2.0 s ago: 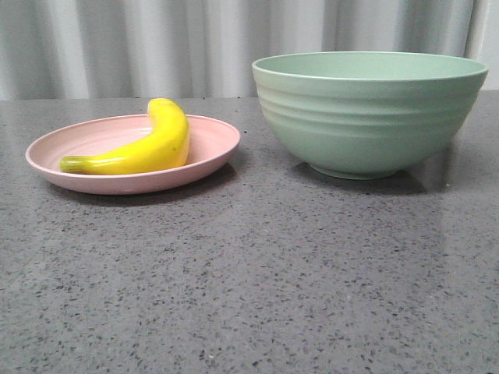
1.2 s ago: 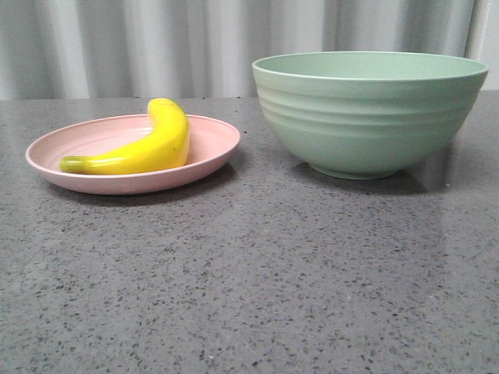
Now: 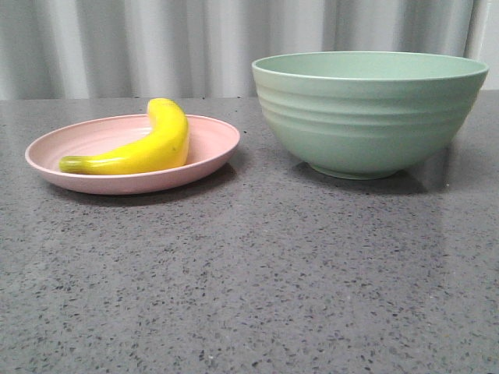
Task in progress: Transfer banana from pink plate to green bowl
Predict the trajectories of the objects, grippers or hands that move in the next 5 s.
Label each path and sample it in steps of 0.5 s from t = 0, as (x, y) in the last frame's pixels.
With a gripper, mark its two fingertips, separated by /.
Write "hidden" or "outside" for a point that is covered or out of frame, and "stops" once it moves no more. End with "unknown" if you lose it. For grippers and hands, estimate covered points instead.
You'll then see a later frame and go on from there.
yellow banana: (144, 148) (144, 148) (144, 148) (144, 148) (144, 148) (144, 148) (144, 148) (144, 148) (144, 148) (144, 149) (144, 133)
left black gripper: outside outside outside outside outside outside (16, 19)/(73, 12) (88, 78)/(145, 72) (118, 142)/(173, 141) (126, 153)/(170, 158) (132, 141)/(172, 147)

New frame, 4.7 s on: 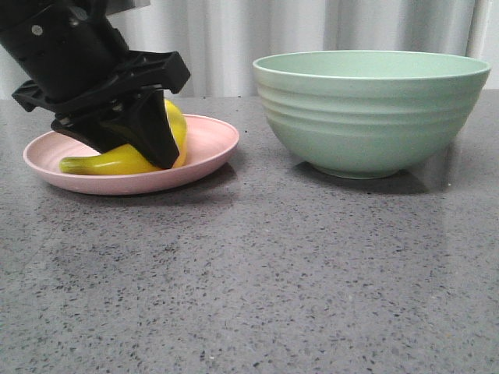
yellow banana: (143, 149) (145, 123) (208, 55) (259, 35) (271, 30) (310, 37) (358, 45) (370, 68) (343, 93) stops
left black gripper: (129, 158)/(169, 165) (134, 130)/(174, 135) (195, 60)/(242, 70) (250, 37)/(302, 50) (263, 32)/(317, 46) outside outside outside outside outside outside
right black gripper: outside outside outside outside (331, 4)/(365, 5) outside outside outside (394, 0)/(423, 5) outside outside

